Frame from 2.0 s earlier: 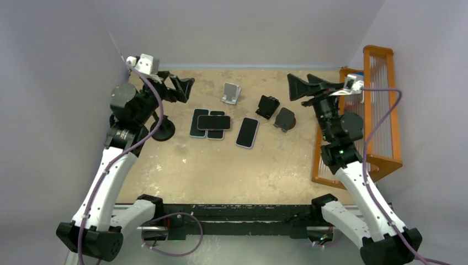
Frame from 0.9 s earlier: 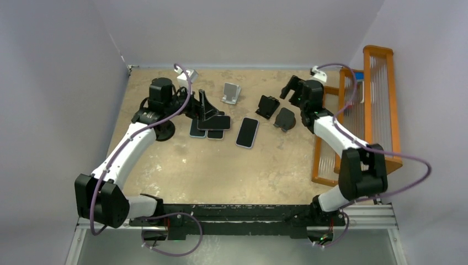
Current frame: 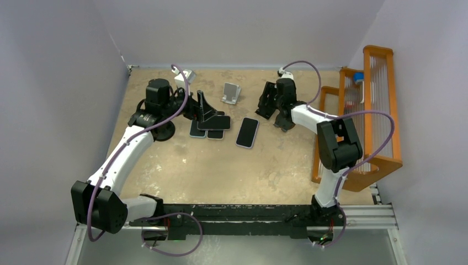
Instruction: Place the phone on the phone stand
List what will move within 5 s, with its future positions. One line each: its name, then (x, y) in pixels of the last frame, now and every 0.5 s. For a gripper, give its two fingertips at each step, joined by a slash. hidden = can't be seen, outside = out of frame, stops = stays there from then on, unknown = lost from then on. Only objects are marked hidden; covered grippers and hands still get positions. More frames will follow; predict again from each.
black folding phone stand: (267, 107) (261, 103) (250, 93) stops
dark grey round-based phone stand: (284, 119) (284, 119) (284, 119) (284, 119) (284, 119) (284, 119) (284, 119) (284, 119) (283, 119) (280, 121) (266, 120)
robot's left gripper: (203, 106)/(217, 112) (203, 107)/(216, 112) (202, 108)/(216, 113) (204, 108)/(218, 114) (219, 103)/(226, 110) (238, 92)/(242, 103) (250, 95)/(251, 106) (251, 96)/(250, 108) (250, 98)/(249, 110) (249, 100)/(246, 112) (259, 106)/(258, 117)
robot's right gripper: (260, 99)/(272, 101) (249, 98)/(259, 99) (237, 83)/(249, 85) (268, 86)/(287, 89) (289, 115)/(305, 120) (287, 112)/(298, 116) (284, 107)/(287, 107) (281, 105)/(293, 104) (283, 112)/(285, 111) (279, 114)/(279, 114) (261, 112)/(262, 112)

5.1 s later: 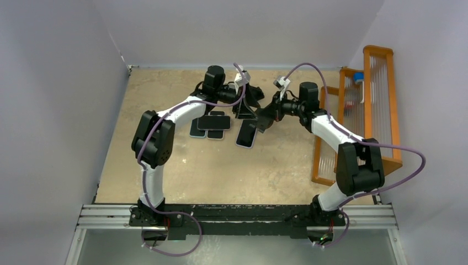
dark grey round-based phone stand: (264, 119) (264, 118) (261, 118) (257, 119) (256, 117) (255, 119) (254, 119) (244, 119) (219, 109) (211, 119) (211, 119)
robot's left gripper: (260, 107)/(259, 117) (262, 106)/(261, 117) (251, 94)/(253, 105) (249, 97)/(249, 106) (252, 101)/(250, 110) (254, 106)/(253, 109) (253, 110)/(253, 111) (246, 111)/(246, 111) (218, 90)/(218, 91) (214, 88)/(215, 92) (210, 91)/(214, 96)
robot's right gripper: (260, 112)/(260, 112) (260, 111)/(261, 111) (256, 112)/(257, 111) (255, 112)/(256, 112) (253, 110)/(253, 110) (253, 110)/(253, 110) (252, 110)/(252, 110) (263, 95)/(280, 89) (248, 111)/(267, 118) (245, 114)/(263, 120) (242, 118)/(261, 123)

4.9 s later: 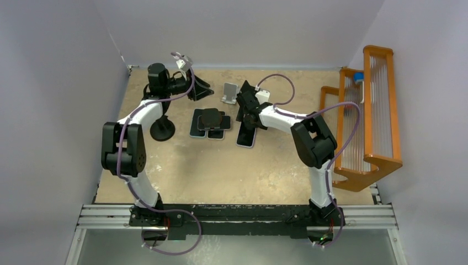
dark grey round-based phone stand: (211, 119) (211, 119) (211, 119) (211, 119) (214, 120) (217, 120) (221, 121) (250, 119) (254, 124) stops
black phone with lilac case: (247, 132) (246, 130) (246, 130) (247, 130) (248, 133) (250, 136) (252, 138) (269, 138) (272, 140) stops
robot's left gripper: (210, 86)/(213, 91) (210, 94)/(213, 99) (209, 94)/(213, 99) (211, 98)/(214, 103) (214, 104)/(217, 109) (215, 109)/(218, 112) (228, 114)/(228, 115) (254, 112)/(254, 113) (259, 120)/(260, 125) (244, 121)/(245, 127) (262, 131)/(263, 137)
robot's right gripper: (244, 119)/(262, 124) (240, 116)/(258, 121) (239, 114)/(258, 118) (237, 118)/(256, 121) (238, 121)/(257, 123) (240, 121)/(254, 122) (246, 127)/(261, 128) (264, 123)/(280, 127) (268, 126)/(284, 129) stops

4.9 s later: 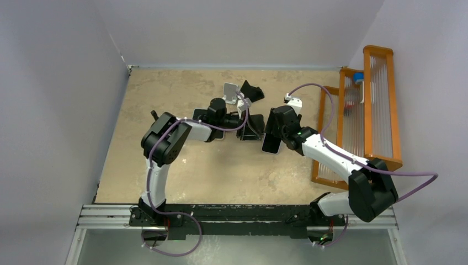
black phone with lilac case: (273, 139) (273, 137) (272, 136) (264, 130) (256, 127) (255, 129) (253, 131) (252, 133) (251, 134) (251, 133) (257, 117)
robot's left gripper: (261, 132)/(261, 137) (266, 127)/(267, 133) (273, 135)/(273, 139) (269, 135)/(269, 136) (259, 123)/(258, 125) (256, 128)/(256, 130) (254, 132)/(253, 133) (248, 124)/(245, 129) (251, 118)/(249, 124) (252, 118)/(251, 119) (256, 101)/(256, 102)
robot's right gripper: (269, 125)/(285, 129) (269, 125)/(285, 128) (269, 125)/(285, 128) (273, 118)/(293, 121) (259, 126)/(269, 120) (261, 125)/(265, 122) (258, 127)/(259, 126) (258, 128)/(258, 127) (255, 128)/(256, 128) (250, 129)/(262, 118) (269, 107)/(288, 98)

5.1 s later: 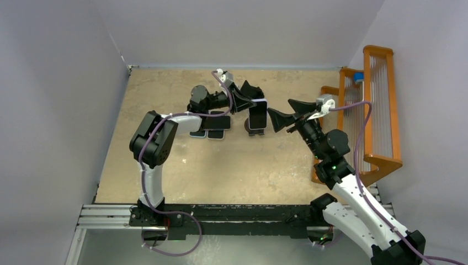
dark grey round-based phone stand: (254, 124) (254, 124) (254, 124) (254, 124) (254, 124) (255, 124) (256, 124) (263, 121) hidden hidden hidden
black phone with lilac case: (257, 115) (257, 119) (257, 121) (256, 121) (256, 119) (256, 119) (258, 119) (266, 116) (282, 114) (291, 113) (290, 113)
robot's left gripper: (256, 100)/(257, 102) (256, 105)/(256, 106) (254, 107)/(254, 109) (253, 107)/(254, 108) (251, 107)/(254, 113) (249, 115)/(253, 122) (255, 118)/(256, 120) (263, 116)/(263, 117) (287, 114)/(287, 115) (289, 116)/(289, 123) (251, 80)/(257, 91)
robot's right gripper: (269, 107)/(288, 99) (266, 109)/(285, 101) (266, 110)/(285, 102) (266, 110)/(285, 102) (265, 111)/(284, 103) (264, 113)/(283, 104) (264, 113)/(283, 104) (264, 113)/(283, 104) (264, 113)/(283, 104) (264, 113)/(283, 104) (262, 97)/(282, 92)

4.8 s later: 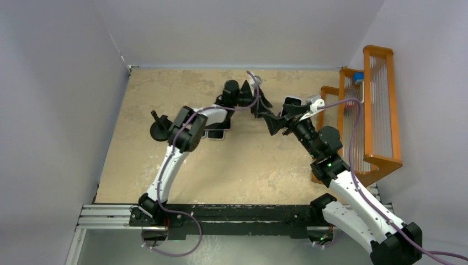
black folding phone stand: (250, 93) (250, 93) (250, 93) (250, 93) (253, 99) (254, 109) (253, 118) (252, 127) stops
robot's left gripper: (272, 105)/(274, 114) (236, 64)/(248, 76) (195, 80)/(209, 84) (201, 84)/(214, 88) (200, 84)/(212, 88) (203, 85)/(213, 90) (206, 87)/(215, 93) (189, 89)/(201, 91) (173, 93)/(185, 90) stops
robot's right gripper: (264, 113)/(283, 104) (251, 71)/(273, 71) (240, 87)/(252, 86) (248, 85)/(255, 84) (248, 87)/(249, 87) (252, 100)/(252, 100) (248, 127)/(256, 115) (214, 102)/(224, 82) (211, 120)/(218, 102) (210, 127)/(215, 110) (211, 131)/(216, 115)

